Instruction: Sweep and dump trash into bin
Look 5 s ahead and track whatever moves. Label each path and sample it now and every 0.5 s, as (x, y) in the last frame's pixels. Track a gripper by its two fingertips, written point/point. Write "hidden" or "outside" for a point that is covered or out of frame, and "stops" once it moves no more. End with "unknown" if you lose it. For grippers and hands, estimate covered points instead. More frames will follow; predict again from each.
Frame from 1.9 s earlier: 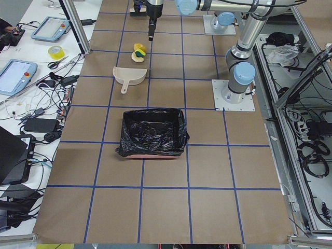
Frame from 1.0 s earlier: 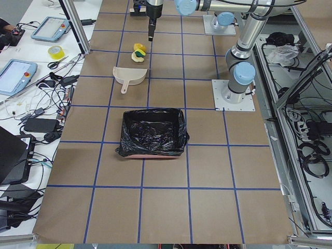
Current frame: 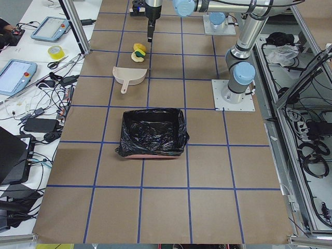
beige hand brush with black bristles: (142, 11) (142, 11) (142, 11) (142, 11) (142, 11) (142, 11) (142, 11) (142, 11) (142, 11) (140, 12) (140, 18)
robot's left gripper: (150, 42)/(151, 32) (147, 48)/(149, 38) (137, 58)/(142, 49) (127, 73)/(139, 66) (119, 80)/(133, 79) (119, 86)/(133, 86) (120, 88)/(133, 88) (122, 88)/(132, 88) (123, 88)/(128, 88) stops
robot's right gripper: outside (160, 1)/outside (157, 6)/(155, 0) (157, 9)/(155, 4) (156, 11)/(155, 5) (156, 11)/(155, 7) (156, 11)/(155, 7) (156, 11)/(155, 8) (156, 10)/(156, 9) (155, 9)/(155, 7) (153, 18)/(153, 16)

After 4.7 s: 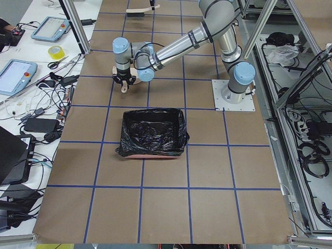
beige hand brush with black bristles: (139, 12) (141, 23) (143, 32) (146, 37) (147, 42) hidden hidden hidden hidden hidden (137, 49)
robot's right gripper: (153, 11)/(153, 10) (154, 23)/(154, 22) (158, 33)/(159, 31) (161, 38)/(162, 36) (162, 43)/(163, 42) (158, 52)/(159, 50) (155, 60)/(157, 58) (156, 66)/(158, 64) (156, 67)/(157, 65) (152, 64)/(154, 62) (150, 51)/(152, 49)

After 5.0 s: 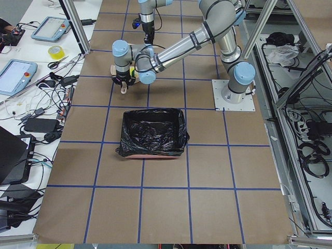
beige dustpan: (127, 75) (132, 74) (137, 73) (148, 95) (159, 120) (160, 130) (152, 116) (144, 103) (136, 89) (132, 81) (129, 74)
beige hand brush with black bristles: (137, 49) (139, 31) (140, 13) (141, 9) (141, 8) (140, 9) stops
yellow potato-like lump: hidden hidden hidden hidden (144, 118) (145, 122) (142, 123) (139, 124) (136, 124) stops
yellow and green sponge: (132, 71) (137, 70) (142, 69) hidden hidden (157, 125) (156, 127) (156, 128) stops
pale curved croissant: hidden hidden (147, 72) hidden hidden (160, 122) (157, 124) (154, 125) (150, 126) stops
robot's left gripper: (122, 88)/(127, 88) (124, 87)/(129, 87) (133, 89)/(139, 89) (148, 116)/(155, 115) (159, 140)/(167, 139) (155, 142)/(163, 140) (146, 139)/(155, 138) (136, 127)/(144, 128) (123, 99)/(130, 99) (118, 81)/(124, 81) (119, 79)/(124, 79)
robot's right gripper: (150, 51)/(152, 49) (152, 24)/(153, 22) (154, 11)/(155, 9) (155, 7)/(156, 5) (154, 9)/(155, 7) (154, 10)/(154, 8) (153, 11)/(153, 9) (153, 11)/(153, 8) (152, 2)/outside outside outside

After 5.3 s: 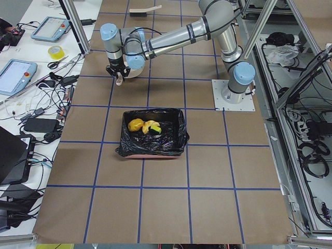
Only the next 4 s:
beige dustpan: (127, 70) (128, 72) (128, 75) stops
robot's left gripper: (119, 80)/(124, 81) (121, 85)/(126, 86) (121, 87)/(126, 88) (121, 87)/(129, 87) (119, 79)/(132, 79) (130, 63)/(144, 59) (143, 53)/(153, 44) (149, 48)/(152, 37) (150, 42)/(152, 32)

